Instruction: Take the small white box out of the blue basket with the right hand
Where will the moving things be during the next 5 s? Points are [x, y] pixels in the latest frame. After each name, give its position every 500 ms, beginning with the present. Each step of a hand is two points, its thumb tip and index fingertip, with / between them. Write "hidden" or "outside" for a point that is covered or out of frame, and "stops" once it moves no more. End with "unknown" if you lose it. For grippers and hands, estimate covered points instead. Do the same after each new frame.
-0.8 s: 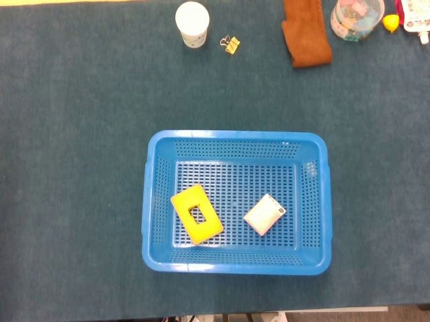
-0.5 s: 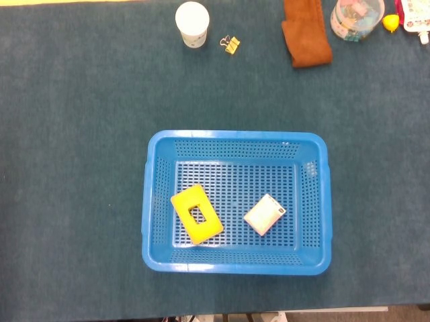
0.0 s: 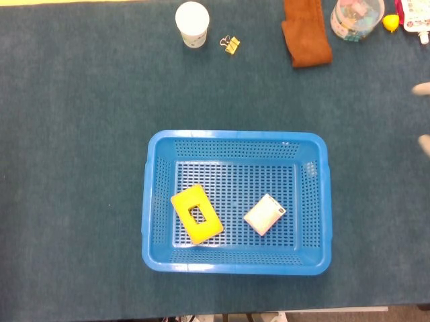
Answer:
small white box: [265, 215] [265, 215] [265, 215] [265, 215] [265, 215] [265, 215] [266, 215] [263, 204] [271, 175] [315, 114] [286, 106]
right robot hand: [421, 138]/[414, 90] [325, 178]/[298, 143] [296, 205]/[260, 175] [272, 226]/[230, 202] [271, 228]/[232, 212] [273, 227]/[237, 211] [274, 226]/[241, 210] [272, 216]/[241, 197] [282, 188]/[254, 164] [328, 127]/[310, 90] [341, 116]/[317, 50]

